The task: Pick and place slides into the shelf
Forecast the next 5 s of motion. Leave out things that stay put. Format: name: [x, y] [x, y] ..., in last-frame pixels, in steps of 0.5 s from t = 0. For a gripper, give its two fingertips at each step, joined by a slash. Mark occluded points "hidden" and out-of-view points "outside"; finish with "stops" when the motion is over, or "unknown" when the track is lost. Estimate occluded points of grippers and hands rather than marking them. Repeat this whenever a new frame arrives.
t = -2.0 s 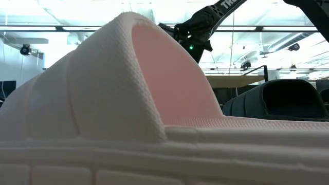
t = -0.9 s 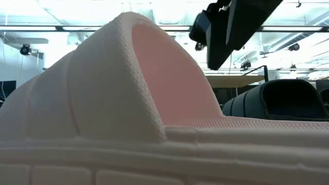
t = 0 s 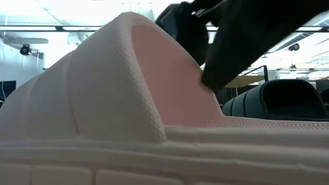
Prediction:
pink slide: [157, 116] [150, 120] [156, 85] [204, 87] [194, 100] [194, 111] [196, 111] [200, 111] [203, 112] [206, 113] [206, 113]
robot's right gripper: [206, 87]/[169, 91] [148, 95]/[147, 95] [150, 63]/[150, 63] [216, 84]/[216, 84] [203, 96]/[203, 96] [194, 100]/[202, 98] [208, 102]/[217, 96] [218, 114]/[221, 112] [199, 115]/[201, 114] [226, 99]/[227, 98] [229, 116]/[230, 115]

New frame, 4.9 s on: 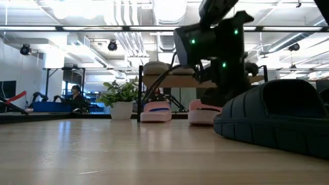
pink slide: [206, 113] [205, 113] [188, 113] [188, 113] [188, 113] [188, 113] [189, 113] [189, 113] [190, 113] [189, 112] [187, 112]
robot's right gripper: [233, 115]/[234, 114] [223, 118]/[224, 116] [206, 115]/[207, 114] [213, 106]/[214, 105] [185, 99]/[186, 99] [195, 114]/[196, 113] [199, 114]/[200, 113] [196, 102]/[197, 101] [205, 119]/[207, 119] [197, 120]/[198, 120] [191, 117]/[192, 117]

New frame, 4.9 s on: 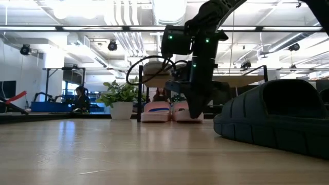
black slide: [279, 119] [279, 119] [279, 119] [279, 119] [277, 109] [275, 92] [242, 78] [228, 105] [231, 114] [228, 112] [228, 113]
robot's right gripper: [193, 117]/[194, 117] [182, 114]/[184, 114] [194, 93]/[195, 93] [291, 56]/[287, 59] [298, 95]/[276, 89] [259, 97]/[258, 96] [233, 74]/[233, 74] [226, 97]/[226, 96] [231, 106]/[231, 100] [228, 92]/[229, 84] [296, 81]/[294, 76]

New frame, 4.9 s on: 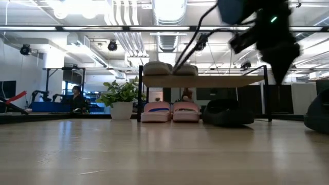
black slide: [323, 112] [323, 112] [323, 112] [317, 109] [295, 100] [282, 102] [270, 108] [267, 112] [270, 113] [273, 114] [273, 114]
robot's right gripper: [277, 86]/[276, 80] outside outside [322, 98]/[321, 98] [274, 88]/[274, 88] [258, 96]/[258, 96] [253, 96]/[253, 95] [255, 107]/[254, 101] [255, 107]/[255, 102] [269, 103]/[270, 97] [323, 92]/outside

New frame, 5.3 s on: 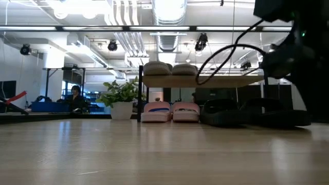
black slide: [225, 113] [225, 113] [225, 113] [225, 113] [219, 113] [214, 113] stops
black slide: [273, 114] [258, 113] [250, 113] [249, 113] [247, 113] [245, 113] stops
robot's left gripper: outside outside outside outside outside outside outside outside outside outside [50, 79]/[47, 69]
robot's right gripper: [317, 120]/[322, 121] [280, 114]/[282, 114] [264, 109]/[265, 108] [254, 113]/[256, 114] [223, 119]/[225, 120] [211, 116]/[212, 115] [246, 109]/[247, 109] [256, 122]/[257, 122] [252, 118]/[253, 117] [251, 97]/[253, 97] [261, 3]/[261, 6]

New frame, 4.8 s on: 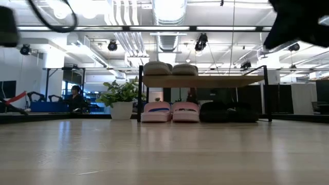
robot's left gripper: outside [127, 16]/outside outside [136, 8]/outside [138, 14]/[138, 7] [107, 24]/[104, 18] [107, 34]/[103, 28] [107, 47]/[104, 41] [107, 48]/[105, 42] [96, 27]/[91, 20] [88, 30]/[84, 24]
robot's right gripper: [264, 51]/[265, 52] outside outside outside [290, 1]/[288, 3] [281, 5]/[279, 7] [272, 15]/[271, 17] [267, 20]/[265, 22] stops

